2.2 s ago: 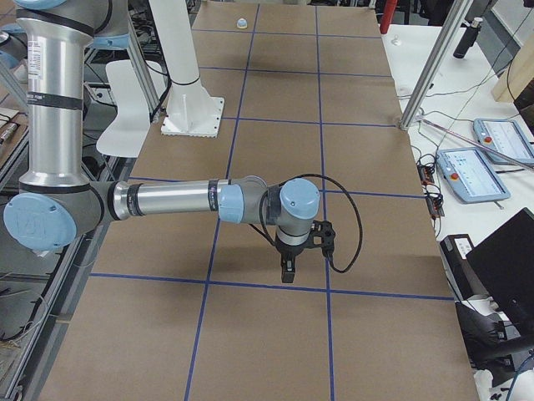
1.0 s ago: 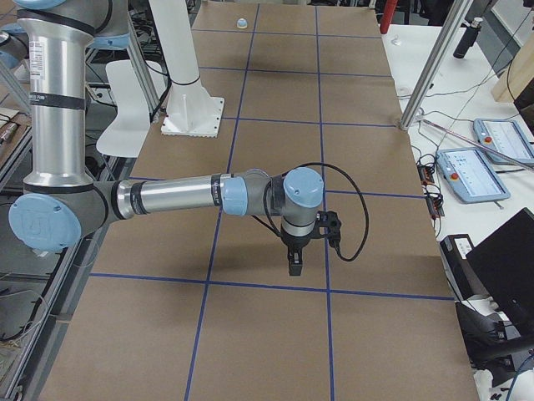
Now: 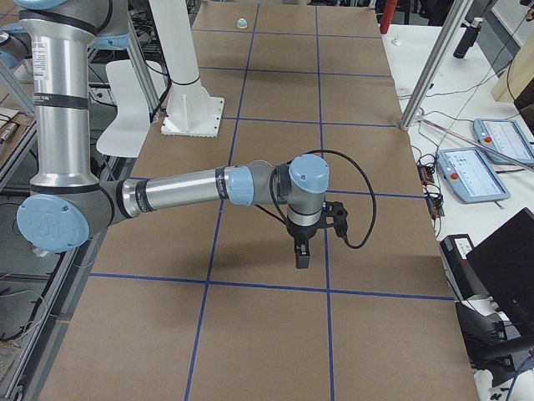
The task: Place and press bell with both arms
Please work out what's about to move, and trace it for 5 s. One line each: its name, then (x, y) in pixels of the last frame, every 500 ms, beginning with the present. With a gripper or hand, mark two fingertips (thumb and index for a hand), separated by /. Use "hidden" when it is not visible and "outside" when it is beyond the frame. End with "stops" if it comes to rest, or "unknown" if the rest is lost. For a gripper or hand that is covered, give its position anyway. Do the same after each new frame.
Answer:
robot's left gripper: outside outside/(281, 4) (260, 10)/(273, 17) (252, 12)/(265, 16) (248, 20)/(261, 21) (247, 26)/(259, 25) (244, 26)/(255, 23) (243, 28)/(253, 24) (241, 28)/(252, 24) (238, 30)/(249, 27) (237, 29)/(246, 26)
robot's right gripper: (297, 237)/(300, 265) (293, 239)/(296, 267) (289, 237)/(291, 265) (288, 234)/(290, 261) (287, 234)/(290, 262) (288, 233)/(290, 261) stops

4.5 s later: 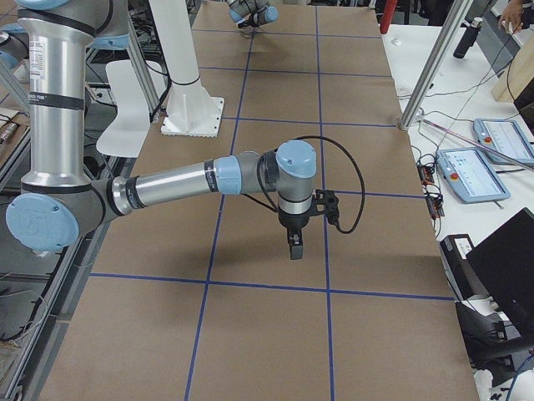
small blue and white bell: hidden hidden hidden hidden hidden hidden hidden hidden (335, 33) (333, 52) (331, 71)
human hand: (499, 28)/(506, 33) (500, 21)/(505, 27) (500, 15)/(504, 22) (506, 12)/(509, 18) outside outside outside outside outside outside outside
robot's left gripper: (238, 30)/(249, 27) (237, 29)/(246, 26) (235, 26)/(242, 23) (234, 17)/(241, 16) (245, 10)/(253, 10) (265, 11)/(274, 13) (289, 18)/(297, 22) (312, 28)/(320, 32) (332, 33)/(338, 37) (339, 48)/(342, 53) (333, 72)/(331, 78)
robot's right gripper: (291, 230)/(295, 257) (290, 231)/(293, 258) (288, 232)/(292, 259) (285, 234)/(287, 261) (283, 235)/(285, 263) (284, 236)/(284, 264) (287, 234)/(285, 261) (288, 230)/(286, 258) (292, 228)/(290, 256) (293, 225)/(292, 252) (296, 221)/(296, 248)

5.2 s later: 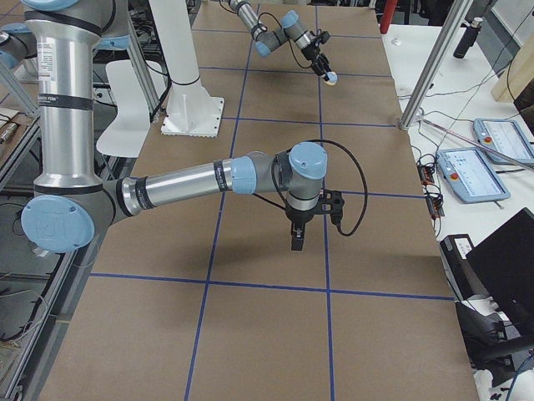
small blue and white bell: (330, 79) (324, 94) (318, 109) (314, 118) (314, 120) (313, 120) (311, 121) (311, 121) (311, 121) hidden hidden
robot's left gripper: (329, 81)/(325, 86) (322, 101)/(316, 106) (318, 110)/(311, 115) (317, 116)/(310, 121) (317, 117)/(310, 122) (316, 116)/(310, 121) (317, 114)/(310, 121) (319, 109)/(311, 117) (329, 95)/(323, 104) (334, 72)/(329, 81) (333, 45)/(328, 52)
robot's right gripper: (297, 221)/(296, 247) (299, 217)/(296, 244) (298, 219)/(296, 245) (298, 221)/(295, 247) (298, 220)/(295, 246) (298, 220)/(296, 246) (298, 220)/(295, 246) (301, 217)/(299, 244) (310, 204)/(309, 229) (328, 160)/(329, 181) (326, 127)/(326, 145)

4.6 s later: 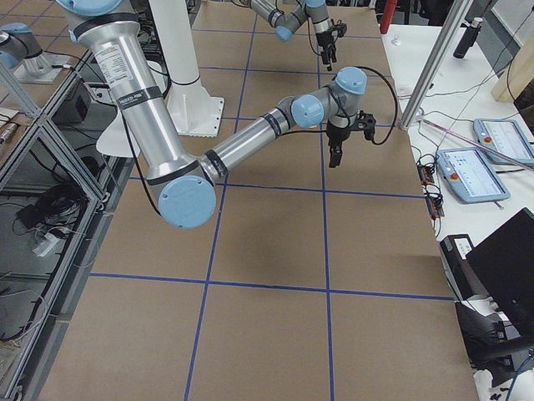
robot's left gripper: (334, 65)/(330, 73) (333, 38)/(327, 45) (326, 19)/(321, 27) (319, 7)/(312, 16) (317, 6)/(310, 14) (317, 6)/(310, 14) (317, 6)/(310, 14) (317, 6)/(310, 14) (317, 6)/(310, 14) (316, 6)/(309, 14) (316, 1)/(309, 10)
robot's right gripper: (330, 148)/(332, 168) (322, 124)/(322, 141) (311, 116)/(310, 132) (311, 105)/(308, 118) (312, 99)/(309, 111) (313, 109)/(312, 112) (314, 110)/(314, 110) (312, 113)/(312, 113) (312, 117)/(312, 117) (316, 106)/(316, 106) (315, 94)/(313, 101)

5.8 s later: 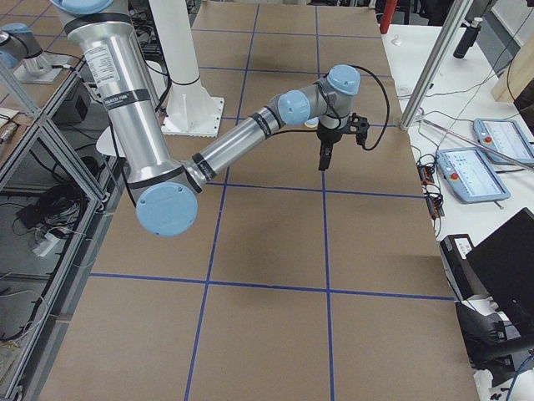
robot's right gripper: (323, 151)/(322, 172) (319, 211)/(320, 237) (299, 245)/(300, 273) (287, 252)/(286, 281) (288, 249)/(287, 277) (292, 248)/(292, 276) stops

